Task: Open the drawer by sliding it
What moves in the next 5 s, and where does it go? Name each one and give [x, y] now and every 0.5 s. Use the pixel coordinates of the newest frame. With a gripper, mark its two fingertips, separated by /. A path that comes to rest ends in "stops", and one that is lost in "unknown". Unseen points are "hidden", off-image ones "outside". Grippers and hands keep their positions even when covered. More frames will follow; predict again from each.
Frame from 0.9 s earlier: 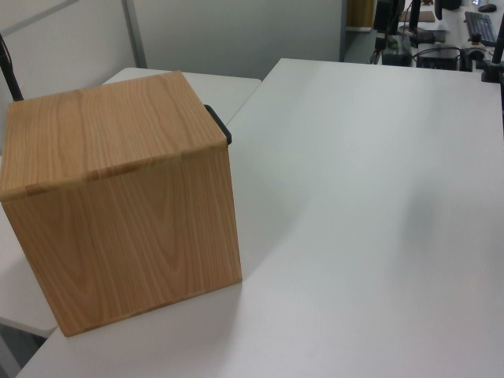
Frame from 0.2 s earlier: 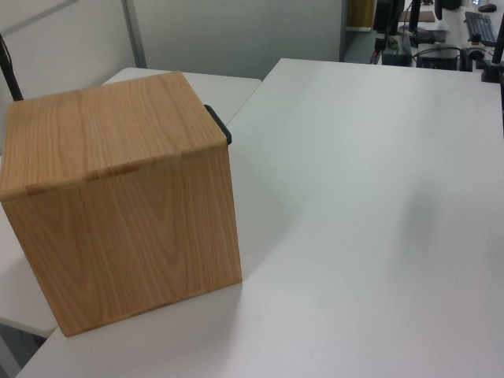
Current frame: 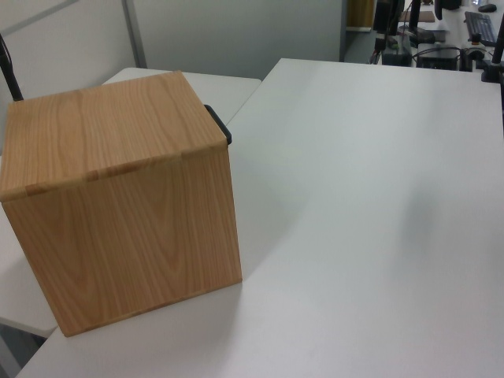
wooden drawer with black handle: [143, 157] [143, 157] [143, 157] [143, 157] [143, 157] [143, 157] [143, 157] [143, 157] [145, 156] [160, 153] [213, 141]
gripper: [391, 37]/[380, 50] [390, 38]/[379, 51] [390, 38]/[379, 52] [390, 39]/[379, 53] [367, 54]/[349, 62] [305, 78]/[274, 71] [250, 112]/[218, 97] [233, 134]/[204, 119] [217, 132]/[209, 128] [226, 129]/[221, 126] [280, 118]/[276, 117]

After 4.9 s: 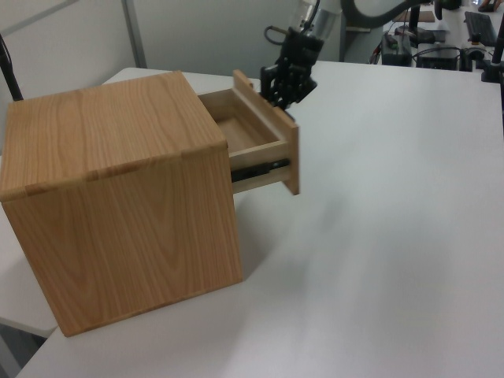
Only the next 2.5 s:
wooden drawer with black handle: [207, 143] [250, 133] [274, 129] [283, 127] stops
wooden cabinet: [122, 197] [122, 197] [125, 198] [135, 196] stops
gripper: [273, 120]/[268, 119] [316, 109]/[312, 110] [339, 105]/[335, 105] [352, 101]/[341, 104] [374, 82]/[344, 89] [388, 57]/[357, 64]

